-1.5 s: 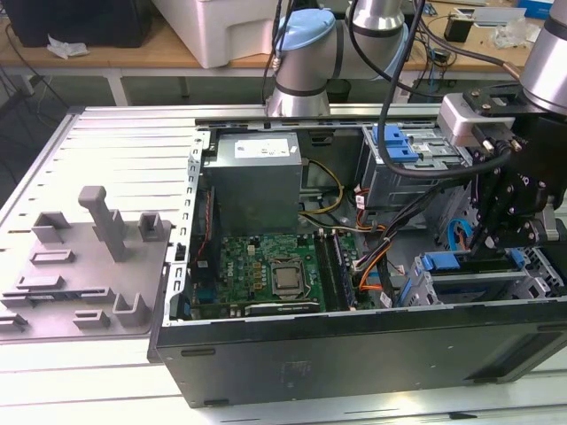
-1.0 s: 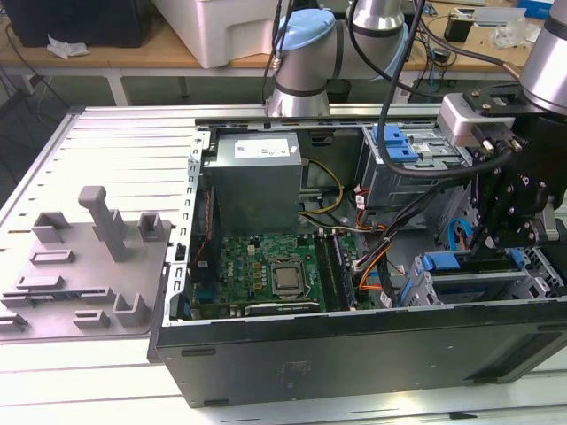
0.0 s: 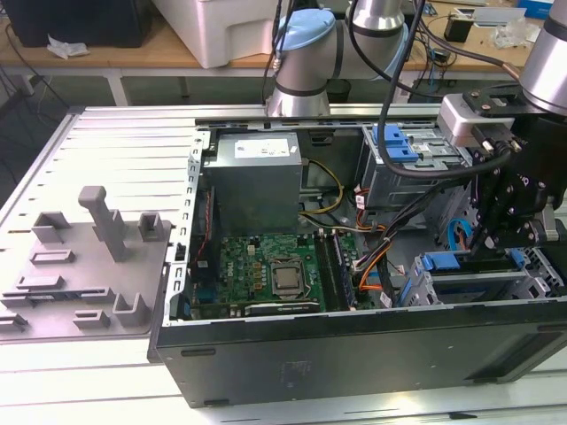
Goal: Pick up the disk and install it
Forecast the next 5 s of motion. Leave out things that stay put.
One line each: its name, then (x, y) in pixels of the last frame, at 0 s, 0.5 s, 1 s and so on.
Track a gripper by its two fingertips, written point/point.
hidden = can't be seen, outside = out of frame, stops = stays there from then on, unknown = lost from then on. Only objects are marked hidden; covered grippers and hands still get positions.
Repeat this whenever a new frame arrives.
gripper: (481, 247)/(483, 251) (481, 247)/(483, 251) (481, 247)/(483, 251) (481, 247)/(483, 251) (478, 240)/(487, 258) (478, 235)/(490, 258) (480, 223)/(492, 245) (479, 220)/(492, 242) (478, 224)/(490, 246) stops

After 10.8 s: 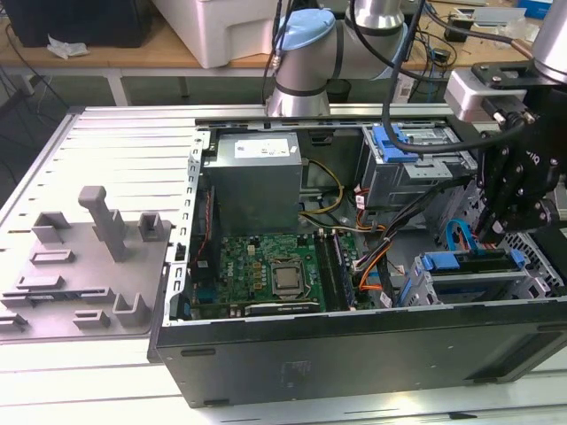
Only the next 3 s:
gripper: (486, 230)/(491, 238) (482, 226)/(487, 234) (471, 218)/(474, 226) (460, 218)/(461, 220) (448, 218)/(448, 218) (432, 219)/(432, 219) (432, 219)/(432, 219)

